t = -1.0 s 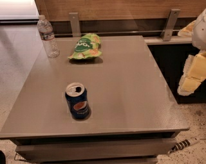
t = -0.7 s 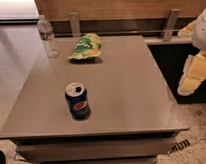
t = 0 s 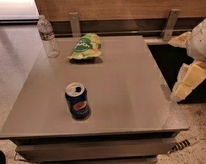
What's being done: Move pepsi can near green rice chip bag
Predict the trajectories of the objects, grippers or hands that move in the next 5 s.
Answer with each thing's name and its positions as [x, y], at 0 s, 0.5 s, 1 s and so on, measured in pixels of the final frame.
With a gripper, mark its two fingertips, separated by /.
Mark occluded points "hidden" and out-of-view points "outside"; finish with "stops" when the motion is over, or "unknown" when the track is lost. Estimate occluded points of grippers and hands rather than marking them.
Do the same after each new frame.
blue pepsi can: [78, 101] [78, 101] [78, 101] [78, 101] [78, 101] [78, 101] [78, 101] [78, 101] [78, 101] [77, 102] [75, 105]
robot gripper: [169, 43]/[173, 99] [153, 47]/[155, 102] [132, 54]/[134, 107] [114, 60]/[116, 113] [104, 63]/[103, 118] [101, 65]/[98, 117] [98, 66]/[93, 117] [91, 71]/[86, 122] [89, 76]/[83, 129] [77, 85]/[72, 123] [73, 91]/[70, 114]

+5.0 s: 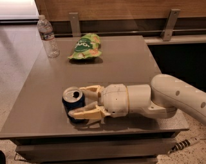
blue pepsi can: [75, 105] [74, 106] [76, 103] [85, 91] [102, 66] [115, 52] [122, 43] [123, 43] [118, 48] [116, 48] [116, 48]
robot gripper: [73, 91]/[70, 114] [73, 92]/[68, 114] [76, 89]/[71, 110] [85, 78]/[80, 96] [104, 56]/[97, 69] [116, 44]/[110, 54] [123, 36]/[117, 45] [124, 37]/[118, 44] [119, 41]/[113, 49] [117, 42]/[110, 49] [117, 42]/[110, 49]

